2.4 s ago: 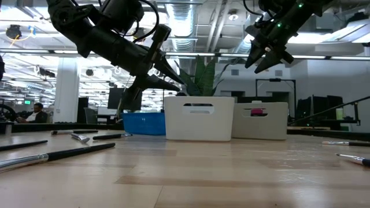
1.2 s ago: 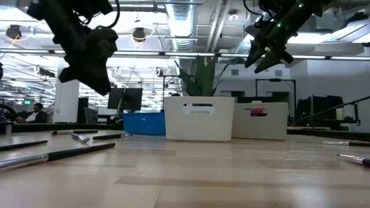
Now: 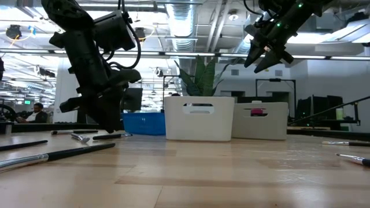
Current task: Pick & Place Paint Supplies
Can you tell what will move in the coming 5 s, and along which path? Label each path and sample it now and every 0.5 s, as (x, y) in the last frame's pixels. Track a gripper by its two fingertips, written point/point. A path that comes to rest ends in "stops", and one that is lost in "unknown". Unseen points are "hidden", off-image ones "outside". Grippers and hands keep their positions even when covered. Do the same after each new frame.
black-handled paintbrush: (112, 136) (111, 136) (106, 136) stops
black paintbrush with wide silver ferrule: (80, 138) (80, 138) (75, 138) (62, 138) (57, 138) stops
robot's left gripper: (113, 132)/(118, 130) (113, 140)/(118, 138) (107, 141)/(108, 141) (116, 115)/(116, 115) (123, 112)/(123, 112) (129, 124)/(135, 121) (138, 122)/(144, 121) (126, 120)/(132, 119) (126, 132)/(133, 131) stops
robot's right gripper: (245, 67)/(255, 72) (240, 73)/(250, 78) (230, 69)/(238, 75) stops

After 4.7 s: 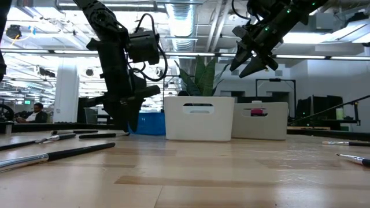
black-handled paintbrush: (105, 136) (105, 136) (105, 136) (97, 132) (127, 86) (182, 70) (194, 99) hidden hidden hidden hidden
robot's left gripper: (127, 131)/(134, 131) (127, 132)/(134, 131) (123, 135)/(130, 135) (126, 135)/(127, 135) (159, 77)/(159, 77) (194, 59)/(194, 59) (202, 86)/(202, 86) (199, 90)/(200, 89) (201, 68)/(205, 62) (183, 25)/(184, 19) (98, 59)/(90, 54)

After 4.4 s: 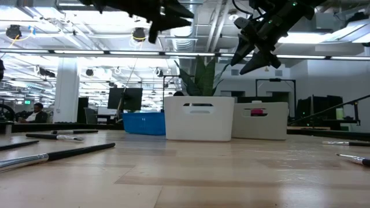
robot's left gripper: (191, 23)/(193, 17) (103, 56)/(95, 51) (104, 65)/(96, 60) (75, 116)/(67, 115) (90, 122)/(84, 122) (87, 124)/(78, 124) (90, 142)/(81, 143) (90, 142)/(81, 143) (85, 144)/(76, 145) (79, 146)/(70, 147) (73, 141)/(64, 142)

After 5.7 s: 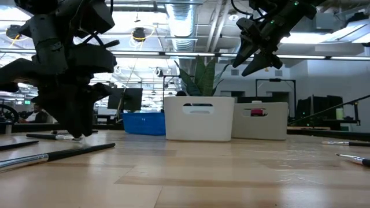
black paintbrush with wide silver ferrule: (54, 137) (51, 136) (38, 133) (41, 132) (63, 122) (109, 97) (141, 83) (169, 82) (188, 82) (191, 85) (196, 91)
robot's left gripper: (87, 137)/(79, 138) (81, 146)/(73, 147) (79, 146)/(78, 147) (81, 144)/(81, 144) (112, 116)/(112, 116) (149, 84)/(149, 84) (165, 70)/(165, 70) (178, 63)/(178, 63) (200, 69)/(200, 69) (200, 72)/(200, 72) (200, 71)/(200, 71)

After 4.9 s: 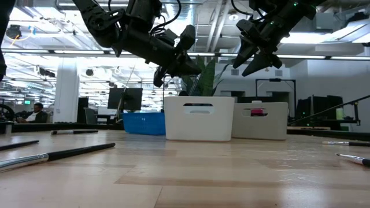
black paintbrush with wide silver ferrule: (194, 87) (202, 108) hidden hidden hidden hidden hidden hidden hidden hidden hidden
robot's left gripper: (200, 71)/(200, 71) (199, 72)/(201, 71) (198, 73)/(202, 70) (198, 73)/(201, 70) (201, 72)/(204, 68) (204, 71)/(207, 67) (206, 70)/(209, 65) (207, 69)/(211, 64) (207, 69)/(211, 64) (207, 69)/(210, 64) (207, 62)/(210, 57)
robot's right gripper: (235, 68)/(243, 75) (235, 68)/(243, 75) (235, 68)/(243, 75) (235, 68)/(243, 75) (235, 68)/(243, 75) (235, 68)/(243, 75) (249, 75)/(257, 82) (296, 84)/(303, 89) (313, 87)/(322, 91) (318, 114)/(321, 112) (322, 134)/(318, 131)

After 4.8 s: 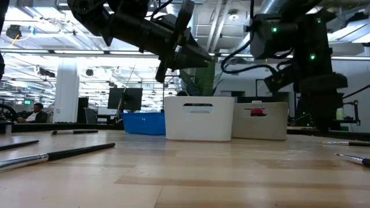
black paintbrush with tan bristles: (350, 144) (350, 144) (350, 144) (350, 144) (349, 132) (344, 101) (340, 70) hidden hidden hidden hidden
robot's left gripper: (208, 64)/(211, 59) (207, 63)/(210, 58) (206, 64)/(209, 59) (207, 61)/(210, 56) (207, 61)/(210, 55) (208, 59)/(211, 54) (211, 54)/(214, 48) (205, 12)/(206, 5) (204, 7)/outside outside outside
robot's right gripper: (323, 133)/(320, 129) (336, 138)/(332, 135) (326, 141)/(325, 139) (325, 145)/(324, 142) (323, 144)/(323, 143) (320, 139)/(320, 139) (291, 67)/(291, 67) (255, 2)/(255, 2) outside outside outside

